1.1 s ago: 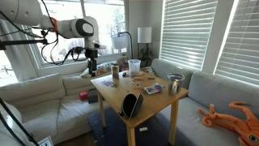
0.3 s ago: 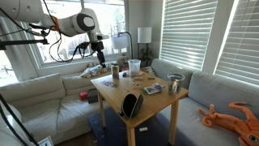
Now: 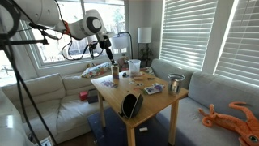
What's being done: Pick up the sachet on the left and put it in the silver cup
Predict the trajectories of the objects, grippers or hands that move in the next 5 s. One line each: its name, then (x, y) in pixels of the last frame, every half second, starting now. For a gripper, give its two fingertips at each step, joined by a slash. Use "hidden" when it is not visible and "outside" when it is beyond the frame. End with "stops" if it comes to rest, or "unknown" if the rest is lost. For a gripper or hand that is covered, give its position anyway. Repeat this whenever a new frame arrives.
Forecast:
tan and purple sachet: (115, 71) (115, 71) (115, 71) (115, 71) (115, 72) (116, 71) (120, 69) (140, 61) (158, 56) (167, 58) (174, 61)
gripper: (114, 63)/(112, 60) (113, 66)/(112, 62) (117, 68)/(115, 64) (116, 68)/(114, 65) (114, 70)/(113, 68) (113, 69)/(113, 69) (113, 67)/(113, 67) (137, 60)/(137, 60) (159, 49)/(159, 49) (167, 53)/(167, 53) (170, 58)/(170, 58)

